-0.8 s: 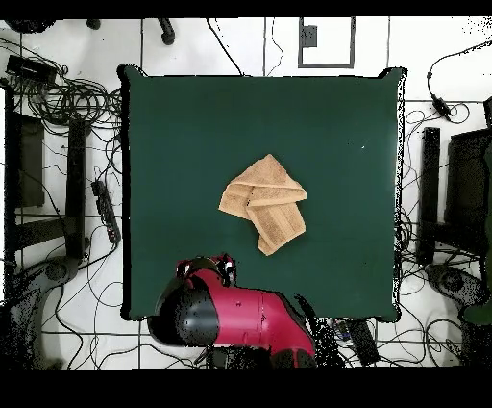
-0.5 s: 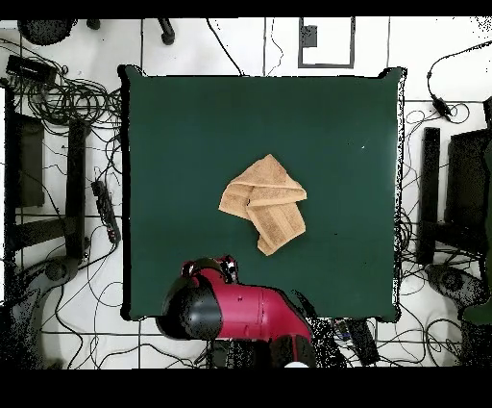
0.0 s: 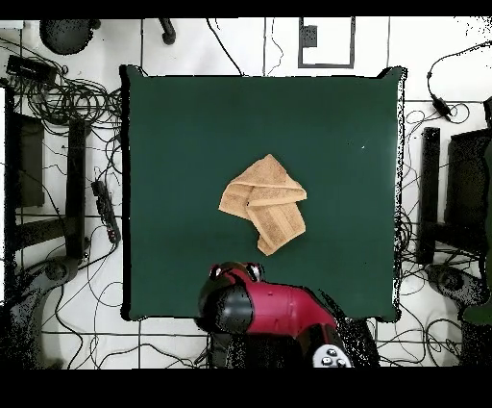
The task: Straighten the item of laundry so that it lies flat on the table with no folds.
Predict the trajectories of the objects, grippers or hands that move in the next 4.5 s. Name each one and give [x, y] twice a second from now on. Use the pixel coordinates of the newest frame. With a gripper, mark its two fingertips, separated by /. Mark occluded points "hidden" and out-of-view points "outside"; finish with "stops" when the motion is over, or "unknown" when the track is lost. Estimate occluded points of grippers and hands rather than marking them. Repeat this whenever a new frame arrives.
gripper: [232, 265]/[248, 263] [253, 271]/[268, 270] [253, 269]/[268, 268] [252, 264]/[266, 263] [252, 259]/[266, 257] [250, 245]/[264, 243] [247, 236]/[261, 234] [252, 226]/[267, 224] [263, 211]/[277, 209] [263, 207]/[277, 205]

